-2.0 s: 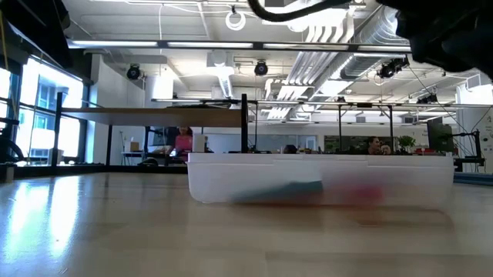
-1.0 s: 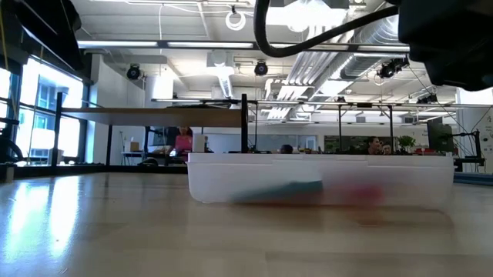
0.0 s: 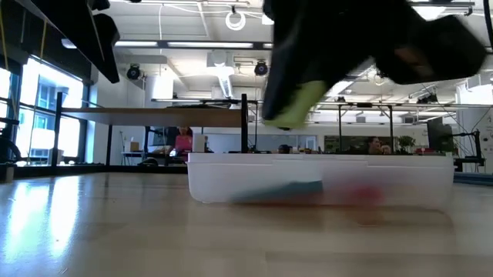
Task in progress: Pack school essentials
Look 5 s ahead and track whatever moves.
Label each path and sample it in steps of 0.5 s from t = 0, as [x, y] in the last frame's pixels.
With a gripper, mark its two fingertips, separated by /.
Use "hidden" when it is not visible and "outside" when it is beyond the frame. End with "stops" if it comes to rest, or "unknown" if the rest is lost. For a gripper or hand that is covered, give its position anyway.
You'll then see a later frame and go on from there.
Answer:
yellow eraser: [297, 105] [221, 115] [229, 128] [233, 135] [236, 136] [237, 136] [253, 135] [263, 121] [256, 88] [250, 55] [247, 50]
robot's left gripper: [120, 83]/[109, 71] [125, 84]/[106, 74] [125, 83]/[106, 74] [125, 83]/[106, 74] [125, 83]/[106, 74] [125, 83]/[106, 74] [124, 84]/[103, 73] [124, 83]/[103, 72] [173, 30]/outside [220, 25]/outside [245, 58]/[219, 42]
robot's right gripper: [274, 122]/[278, 125] [215, 124]/[218, 126] [229, 140]/[231, 141] [223, 138]/[239, 144] [231, 142]/[248, 148] [230, 142]/[254, 151] [251, 143]/[283, 151] [238, 132]/[271, 143] [241, 76]/[269, 90] [246, 64]/[273, 78] [247, 63]/[275, 77]

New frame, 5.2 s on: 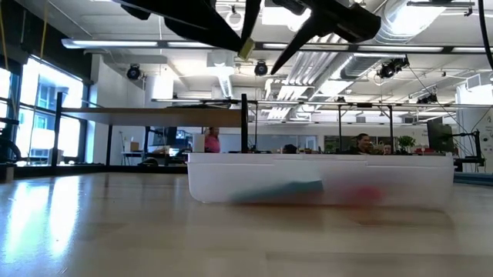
robot's left gripper: [249, 55]/[230, 42] [244, 58]/[221, 51] [217, 29]/[194, 12] [192, 15]/outside [176, 13]/outside [176, 13]/outside [177, 12]/outside [176, 13]/outside [175, 16]/outside [174, 18]/outside [174, 19]/outside
robot's right gripper: [243, 59]/[272, 75] [242, 59]/[271, 74] [259, 29]/[285, 46] outside/[321, 5] outside outside outside outside outside outside outside

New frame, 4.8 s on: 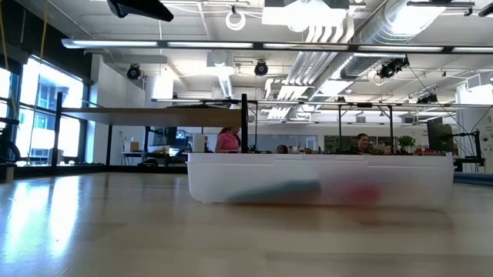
green and yellow crayon box: hidden hidden hidden [491, 86] [437, 60] [351, 61] [329, 82] [324, 106] [319, 131] [319, 139] [326, 144]
robot's right gripper: outside outside outside outside outside [336, 39]/[340, 51] [344, 86]/[342, 86] [332, 88]/[328, 83] [325, 127]/[323, 118] [324, 136]/[322, 128] [333, 143]/[331, 135]

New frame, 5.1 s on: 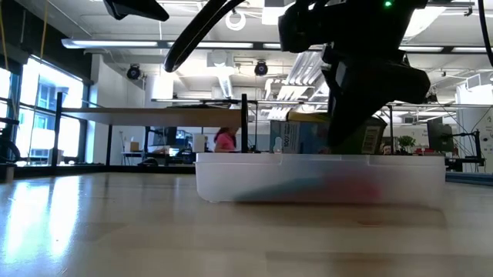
green and yellow crayon box: [328, 145] [339, 150] stops
robot's left gripper: [170, 19]/outside [170, 19]/outside [170, 19]/outside [164, 24]/outside [144, 11]/outside [163, 5]/outside [215, 25]/outside [241, 84]/[244, 53] [247, 113]/[244, 104] [257, 128]/[257, 128] [255, 138]/[255, 138]
robot's right gripper: [333, 143]/[331, 135] [348, 157]/[345, 143] [346, 115]/[346, 108] [322, 57]/[334, 59] [319, 16]/[339, 26] [331, 26]/[353, 34] [318, 44]/[343, 64] [319, 71]/[344, 90] [318, 83]/[342, 99] [314, 91]/[342, 107] [320, 112]/[351, 126]

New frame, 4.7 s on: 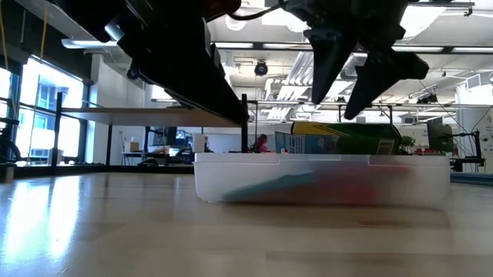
green and yellow crayon box: [339, 150] [339, 150] [339, 152] [342, 155] stops
robot's left gripper: [257, 131]/[257, 131] [252, 151]/[252, 151] [255, 159]/[255, 159] [256, 158]/[256, 158] [256, 158]/[256, 158] [256, 158]/[256, 158] [252, 157]/[252, 157] [227, 138]/[227, 138] [215, 73]/[215, 73] [193, 46]/[193, 46] [165, 52]/[165, 52]
robot's right gripper: [316, 105]/[346, 119] [322, 114]/[354, 128] [313, 109]/[347, 128] [305, 111]/[343, 136] [296, 96]/[332, 119] [297, 120]/[335, 142] [294, 100]/[331, 122] [317, 82]/[351, 98] [328, 50]/[357, 61] [332, 42]/[361, 52] [346, 35]/[374, 41]

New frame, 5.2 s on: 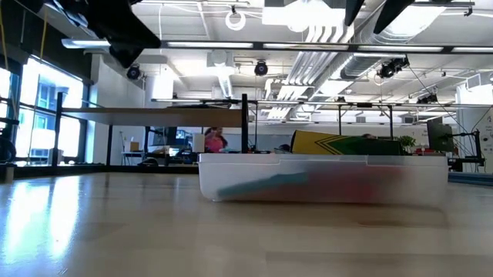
robot's left gripper: [162, 45]/[162, 45] [167, 45]/[167, 45] [168, 49]/[168, 49] [169, 53]/[168, 46] [169, 59]/[171, 45] [173, 55]/[175, 40] [196, 60]/[198, 43] [211, 58]/[211, 41] [218, 83]/[218, 73] [216, 104]/[212, 93] [218, 122]/[214, 113]
robot's right gripper: [349, 28]/[376, 35] [348, 21]/[370, 28] [364, 14]/[382, 21] [382, 0]/[396, 9] outside/[403, 5] [376, 32]/[386, 43] [347, 69]/[359, 82] [338, 113]/[351, 121] [337, 141]/[349, 147] [339, 154]/[352, 159] [341, 155]/[351, 158]

